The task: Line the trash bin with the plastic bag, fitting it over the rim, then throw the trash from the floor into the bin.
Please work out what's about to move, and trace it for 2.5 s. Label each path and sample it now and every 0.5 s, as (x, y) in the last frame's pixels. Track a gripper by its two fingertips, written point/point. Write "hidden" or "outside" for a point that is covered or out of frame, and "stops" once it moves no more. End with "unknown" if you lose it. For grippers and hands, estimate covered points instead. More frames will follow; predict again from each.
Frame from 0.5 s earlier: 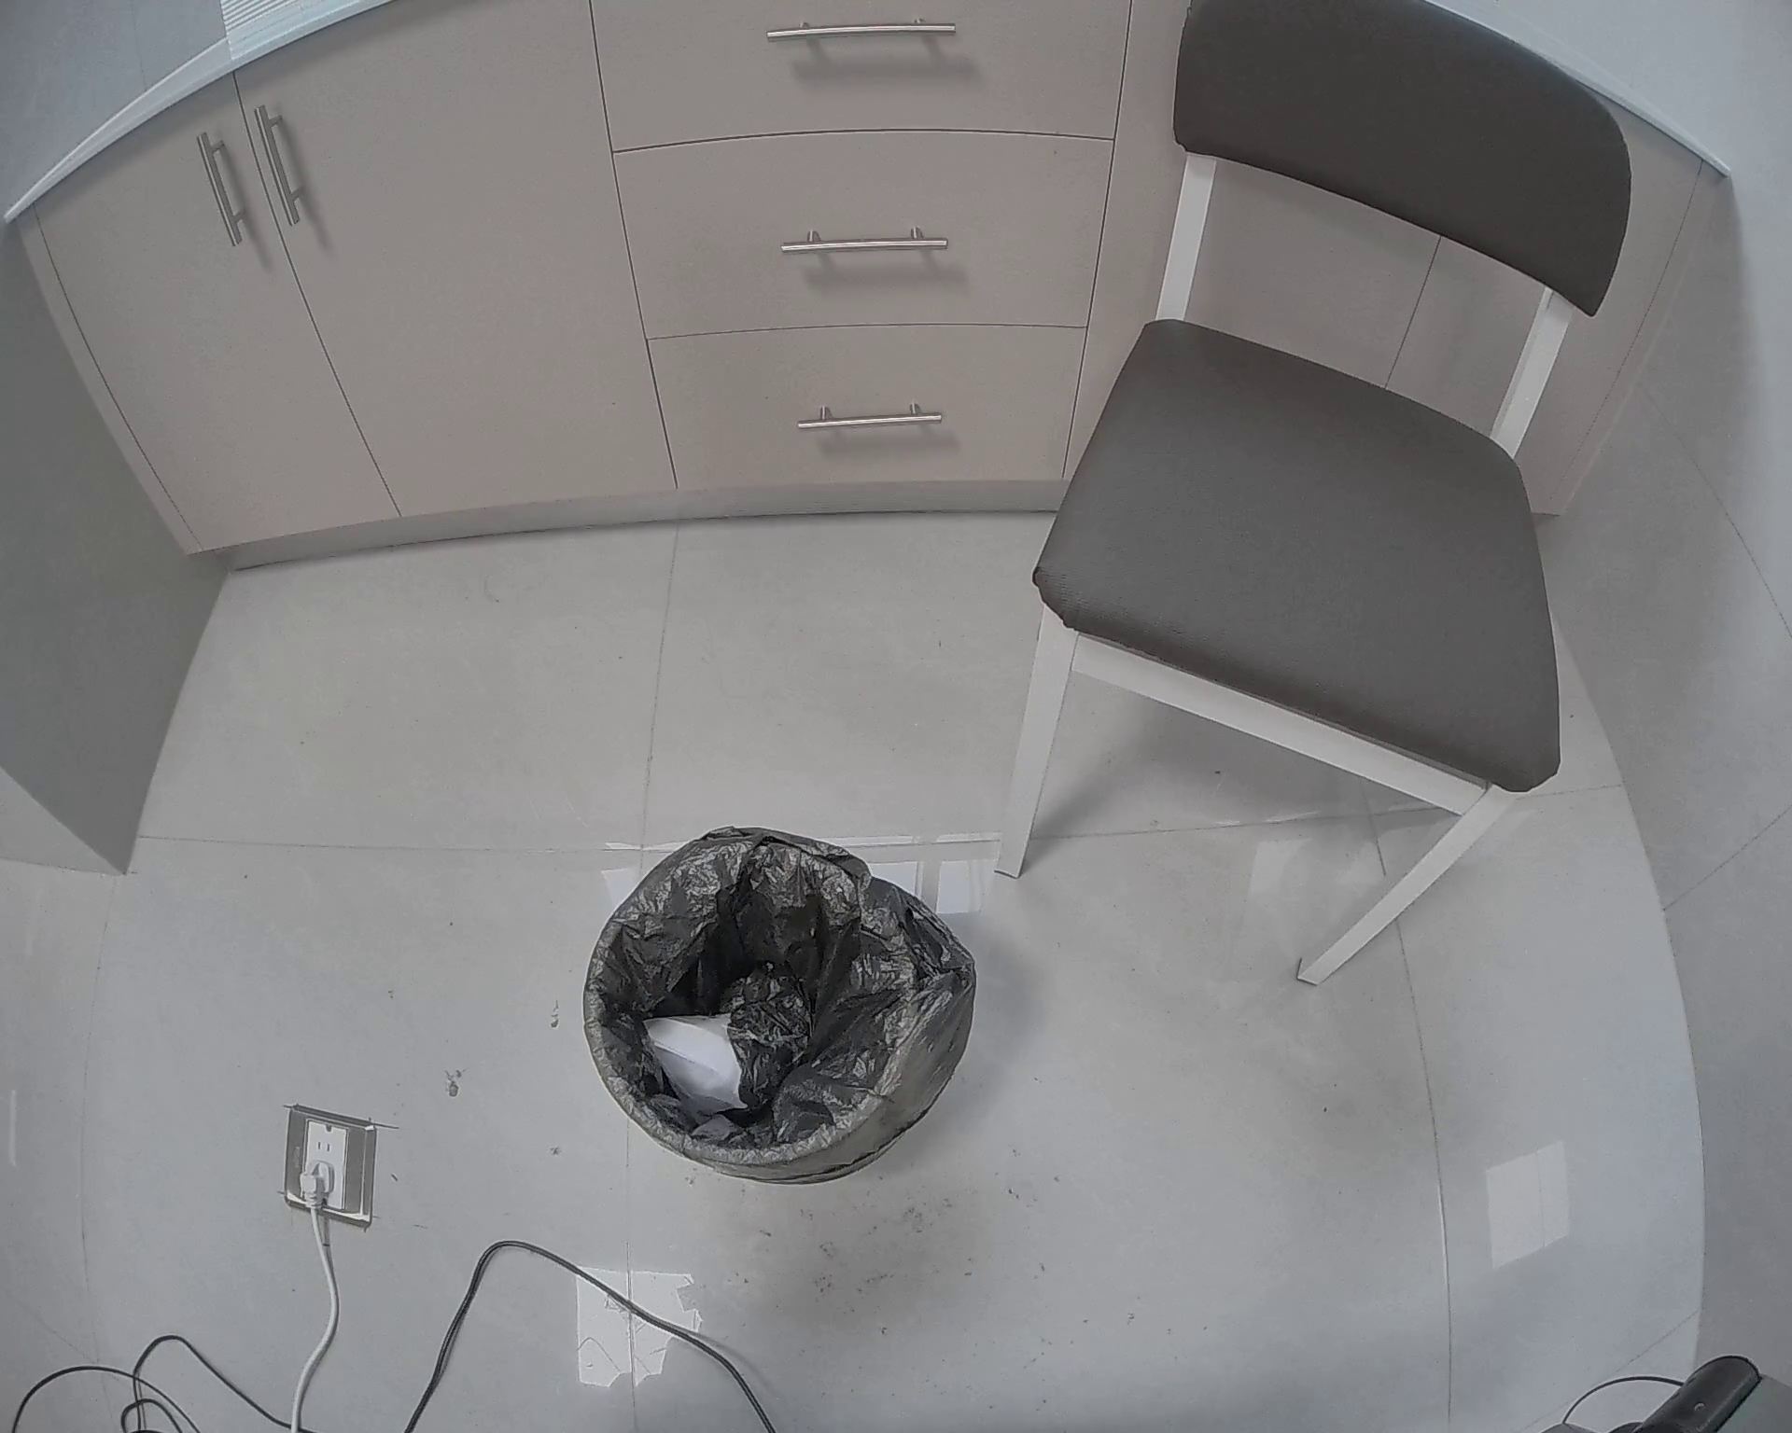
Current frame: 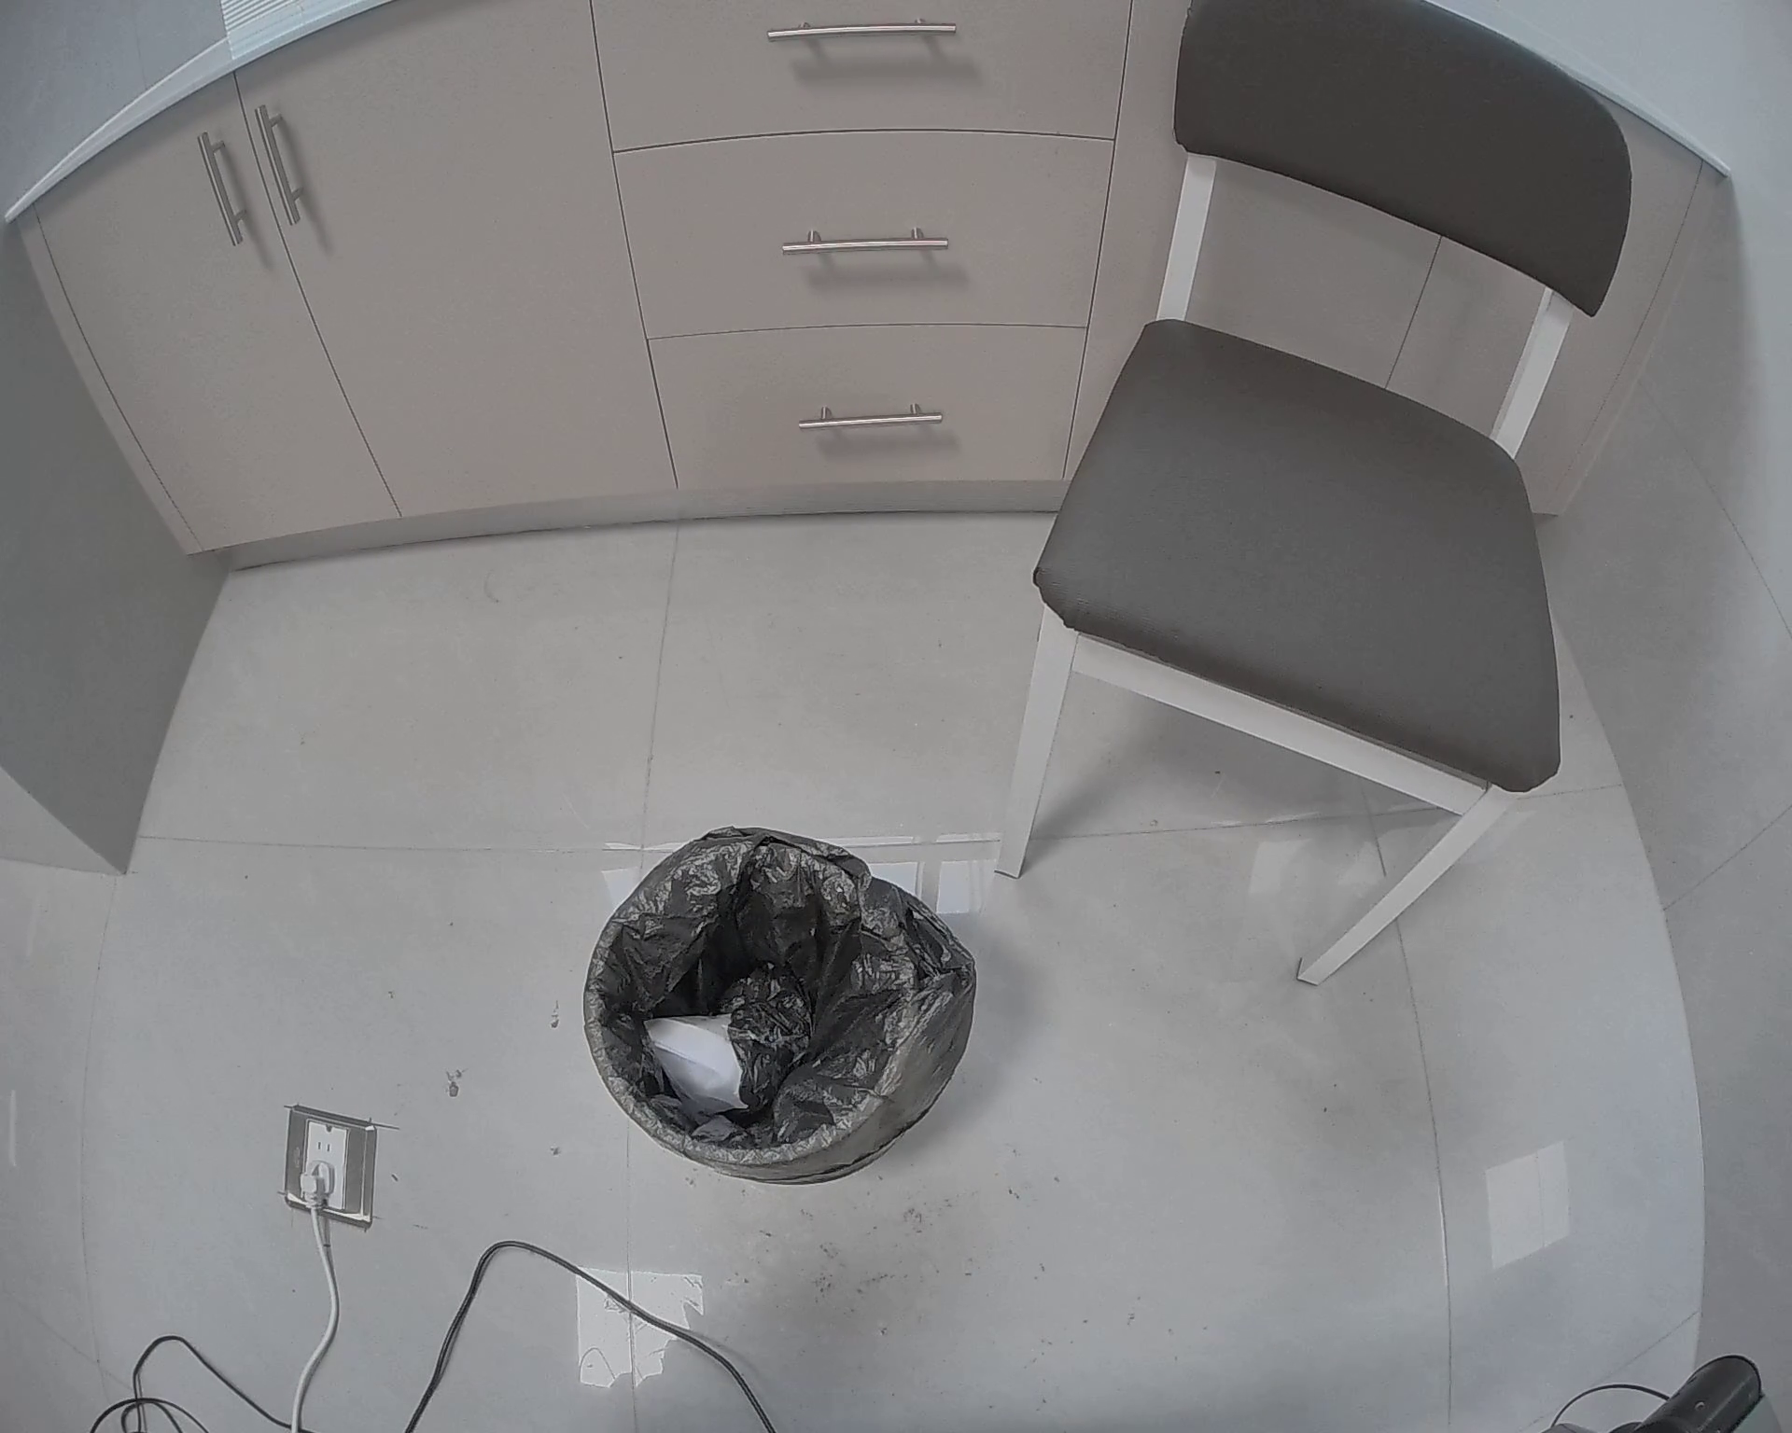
robot's left gripper: outside outside (82, 1191)/(86, 1193) (141, 1235)/(146, 1238) stops
robot's right gripper: outside outside outside outside (1703, 1194)/outside (1675, 1216)/(1771, 1149)

